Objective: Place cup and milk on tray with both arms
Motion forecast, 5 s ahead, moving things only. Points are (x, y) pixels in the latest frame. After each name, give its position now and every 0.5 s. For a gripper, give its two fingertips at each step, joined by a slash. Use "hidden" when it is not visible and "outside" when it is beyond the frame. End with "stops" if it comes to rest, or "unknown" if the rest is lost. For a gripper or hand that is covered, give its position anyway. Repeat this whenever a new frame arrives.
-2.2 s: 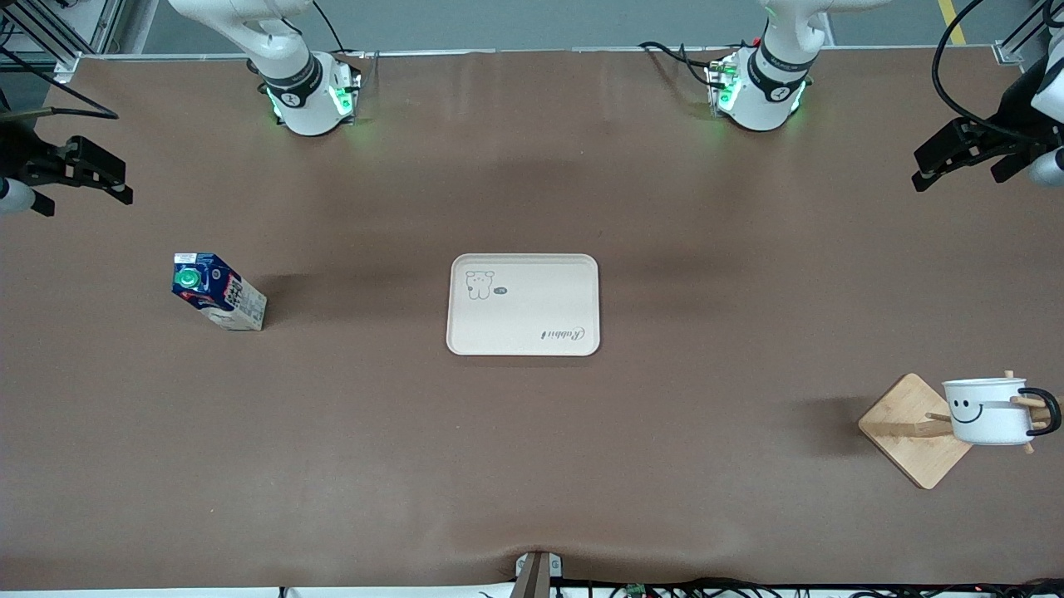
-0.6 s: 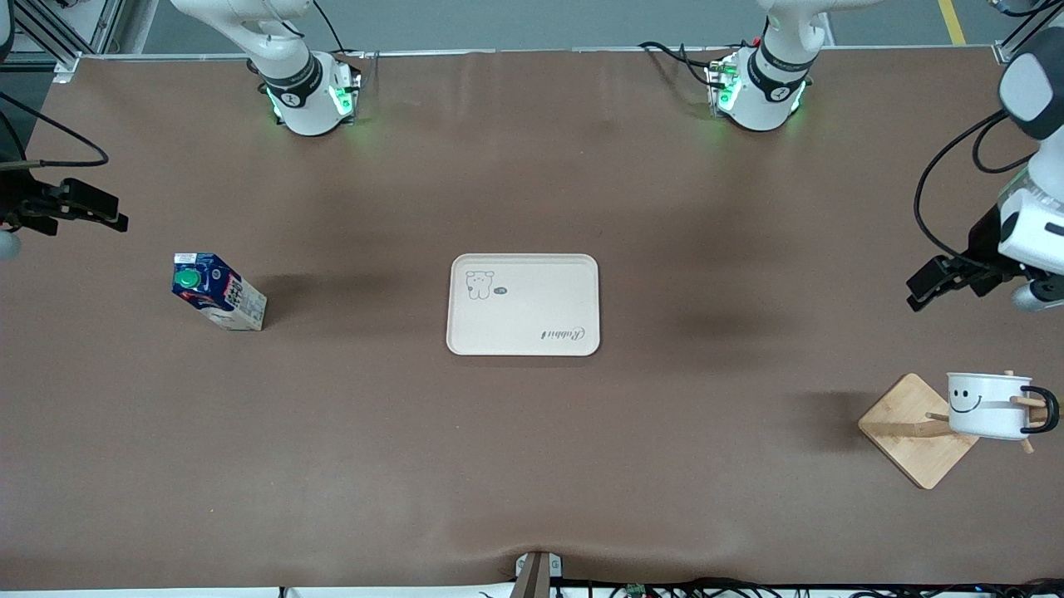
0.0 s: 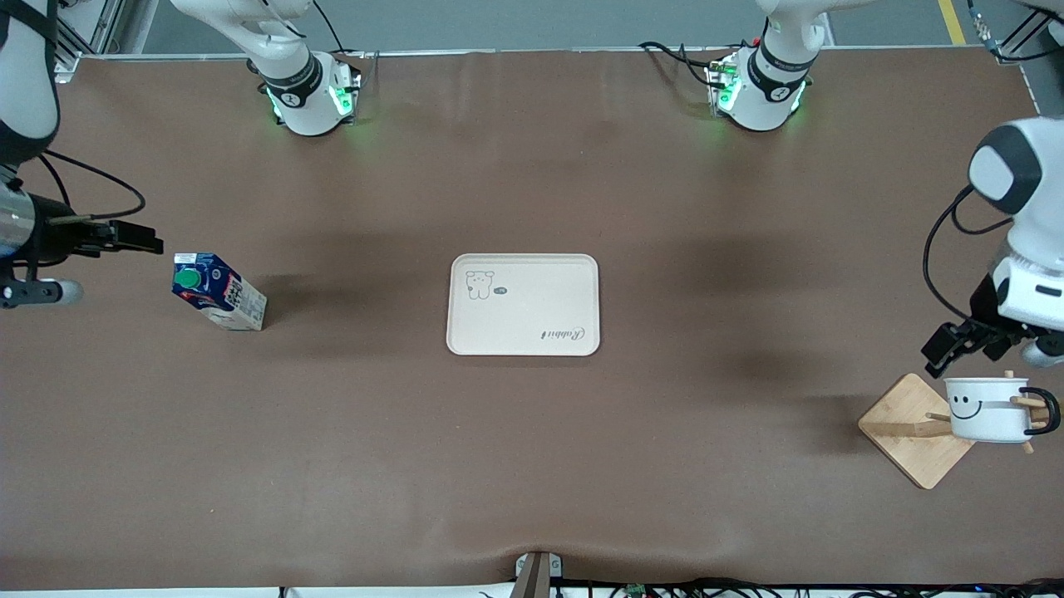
white smiley cup: (994, 409) (994, 407) (997, 413) (999, 418) (988, 414) (976, 410) (936, 399) (804, 363) (672, 328) hidden hidden
robot's left gripper: (935, 375)/(988, 359) (940, 406)/(987, 388) (948, 409)/(969, 401) (954, 408)/(960, 406) (949, 411)/(955, 409) (934, 404)/(940, 402) (915, 389)/(921, 388) (828, 354)/(835, 353) (652, 310)/(658, 309) (574, 284)/(580, 284) (550, 259)/(555, 259)
robot's right gripper: (102, 251)/(160, 248) (126, 267)/(179, 266) (128, 277)/(178, 278) (157, 284)/(204, 285) (163, 283)/(210, 283) (172, 280)/(218, 280) (172, 276)/(219, 276) (173, 276)/(219, 276) (178, 276)/(223, 276) (185, 276)/(219, 276) (179, 273)/(211, 274)

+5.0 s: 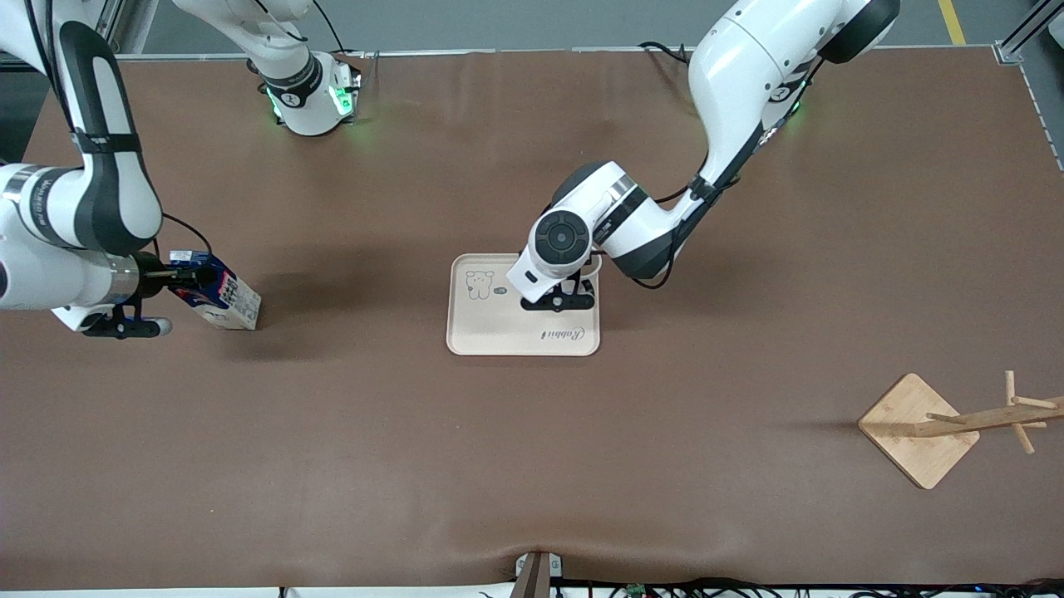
blue and white milk carton: (215, 291) (198, 287) (191, 292) (208, 302) (260, 307) (328, 288) (395, 271) (452, 269) (467, 275) stops
robot's left gripper: (551, 261)/(556, 261) (550, 253)/(555, 252) (550, 259)/(569, 257) (534, 262)/(578, 257) (575, 266)/(627, 256) (685, 304)/(744, 284) (815, 319)/(882, 301) (913, 263)/(994, 251) (945, 201)/(1029, 189) (929, 189)/(1008, 179) (909, 189)/(986, 182)
robot's right gripper: (181, 274)/(212, 274) (161, 270)/(193, 271) (154, 272)/(187, 276) (166, 286)/(200, 288) (223, 288)/(254, 292) (291, 269)/(322, 276) (366, 248)/(398, 256) (415, 249)/(446, 256) (439, 262)/(469, 269) (437, 268)/(468, 273) (445, 266)/(476, 269)

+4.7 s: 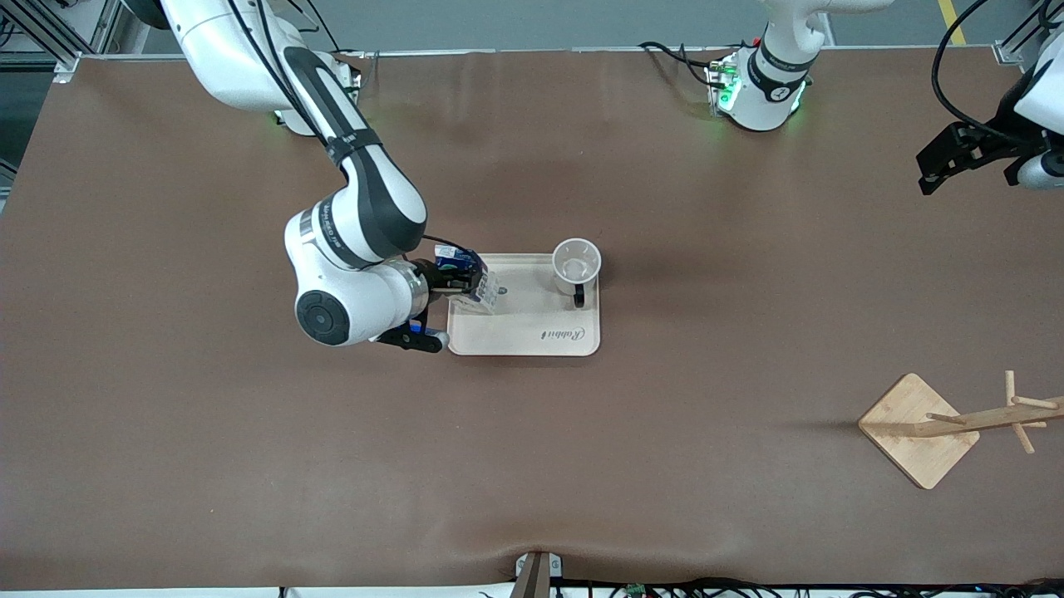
robot's left gripper: (925, 189)/(1004, 180) (896, 189)/(971, 184) (893, 191)/(967, 187) (896, 192)/(970, 187) (897, 189)/(972, 185) (896, 188)/(971, 183) (894, 187)/(968, 182) (893, 186)/(967, 182) (895, 181)/(969, 177) (895, 180)/(969, 175) (897, 171)/(972, 166)
robot's right gripper: (443, 266)/(473, 270) (445, 266)/(476, 270) (438, 269)/(482, 274) (439, 269)/(483, 274) (440, 271)/(485, 276) (440, 271)/(486, 275) (381, 259)/(432, 263) (253, 276)/(310, 280) (93, 264)/(161, 261) (32, 249)/(97, 245) (43, 233)/(107, 229)

